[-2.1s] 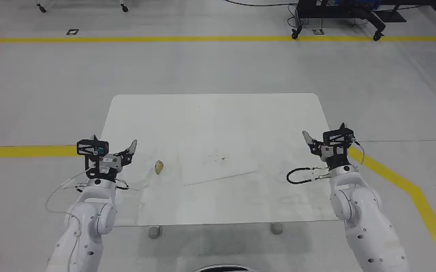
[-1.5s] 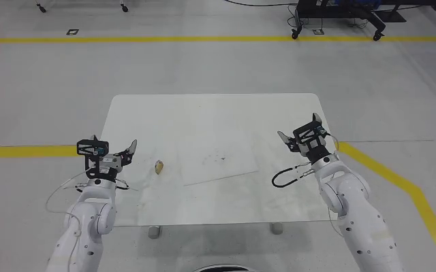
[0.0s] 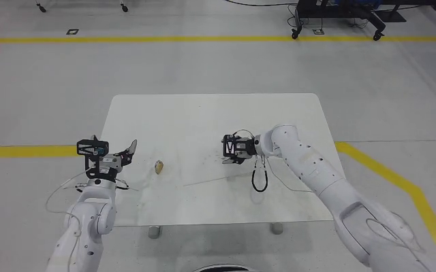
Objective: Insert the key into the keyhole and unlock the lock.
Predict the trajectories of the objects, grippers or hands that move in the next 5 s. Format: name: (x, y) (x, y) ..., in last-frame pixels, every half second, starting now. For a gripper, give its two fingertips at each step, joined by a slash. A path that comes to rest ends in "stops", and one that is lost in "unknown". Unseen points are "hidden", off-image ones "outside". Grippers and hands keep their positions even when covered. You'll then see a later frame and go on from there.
small metal key: (223, 158) (223, 158) (231, 139) (236, 140) (242, 141) (239, 142) (230, 144) (215, 149) (200, 152) (194, 155) (192, 156)
robot's left gripper: (95, 137)/(140, 142) (95, 137)/(140, 142) (95, 137)/(140, 142) (95, 137)/(140, 142) (125, 132)/(167, 149) (148, 138)/(185, 160) (184, 150)/(189, 171) (185, 152)/(180, 173) (189, 155)/(189, 175) (189, 156)/(190, 164) (189, 157)/(189, 159)
robot's right gripper: (223, 166)/(223, 141) (220, 157)/(220, 157) (229, 140)/(229, 140) (243, 142)/(243, 141) (243, 142)/(243, 141) (241, 143)/(241, 143) (228, 141)/(228, 140) (215, 149)/(215, 149) (199, 151)/(199, 151) (194, 154)/(194, 154) (193, 153)/(193, 152)

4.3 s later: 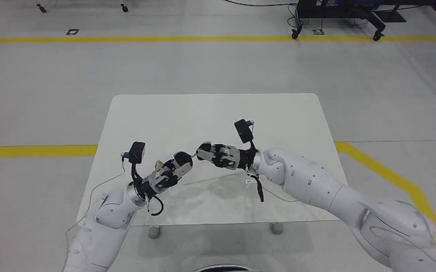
small metal key: (195, 155) (193, 156) (191, 156) (190, 156) (190, 154) (195, 150) (201, 145) stops
robot's left gripper: (191, 157)/(191, 168) (188, 156)/(189, 160) (191, 158)/(191, 159) (187, 155)/(187, 155) (183, 152)/(183, 152) (175, 143)/(175, 159) (147, 135)/(148, 146) (141, 149)/(166, 177) (145, 155)/(170, 177) (156, 163)/(165, 169) (163, 162)/(163, 162)
robot's right gripper: (196, 152)/(196, 152) (192, 155)/(192, 155) (192, 153)/(192, 153) (191, 154)/(191, 153) (190, 159)/(190, 159) (195, 155)/(195, 155) (202, 148)/(202, 147) stops

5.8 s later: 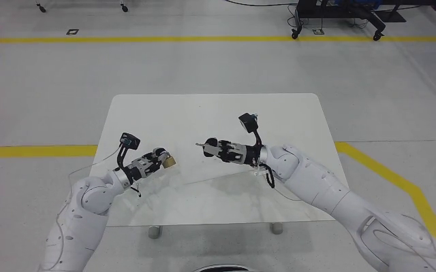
brass padlock: (168, 160) (173, 162) (180, 157) (188, 151) (199, 135) (204, 125) (207, 116) (210, 108) (206, 103) stops
small metal key: (201, 145) (200, 141) (206, 138) (213, 137) (221, 137) (223, 136) (229, 131) (232, 125) (227, 125) (223, 121) (220, 117)
robot's left gripper: (169, 153)/(169, 154) (174, 156)/(174, 156) (185, 149)/(185, 149) (189, 149)/(189, 148) (204, 136)/(204, 136) (207, 116)/(206, 115) (215, 105)/(215, 105) (215, 104)/(215, 103) (206, 94)/(206, 94) (208, 97)/(208, 97) (210, 99)/(210, 99)
robot's right gripper: (202, 148)/(202, 147) (201, 144)/(201, 144) (213, 138)/(213, 138) (212, 140)/(212, 139) (222, 143)/(222, 143) (223, 139)/(223, 139) (234, 128)/(234, 128) (235, 129)/(235, 129) (229, 128)/(229, 128) (221, 122)/(221, 123) (219, 117)/(219, 117)

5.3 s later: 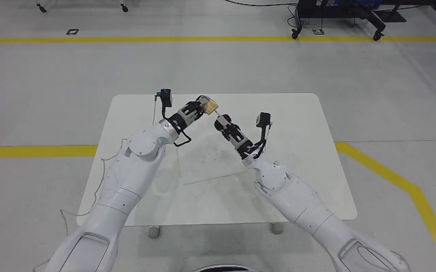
robot's right gripper: (217, 116)/(217, 116) (217, 116)/(217, 117) (216, 116)/(216, 117) (215, 116)/(215, 116) (214, 116)/(214, 116) (215, 116)/(215, 116) (214, 116)/(214, 117) (216, 116)/(216, 119) (217, 118)/(217, 118) (218, 116)/(217, 121) (229, 117)/(216, 130)

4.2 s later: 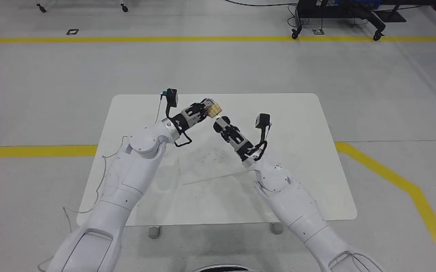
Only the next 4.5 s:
brass padlock: (213, 108) (213, 108) (213, 107) (214, 109) (216, 110) (218, 111) (220, 120) (222, 141) (225, 157) (222, 155)
small metal key: (217, 116) (217, 116) (217, 116) (219, 117) (221, 118) (224, 118) (226, 128) (226, 149) (227, 166) (222, 163)
robot's left gripper: (215, 103)/(216, 103) (213, 101)/(213, 101) (214, 101)/(214, 101) (215, 103)/(215, 102) (217, 103)/(217, 103) (218, 104)/(218, 104) (216, 102)/(216, 102) (222, 122)/(222, 122) (224, 152)/(225, 152) (207, 123)/(229, 121)
robot's right gripper: (216, 118)/(216, 118) (221, 116)/(218, 125) (225, 116)/(214, 129) (217, 119)/(216, 119) (221, 118)/(221, 118) (224, 119)/(224, 119) (233, 115)/(224, 122) (290, 111)/(250, 123) (290, 111)/(250, 123) (294, 109)/(255, 119)

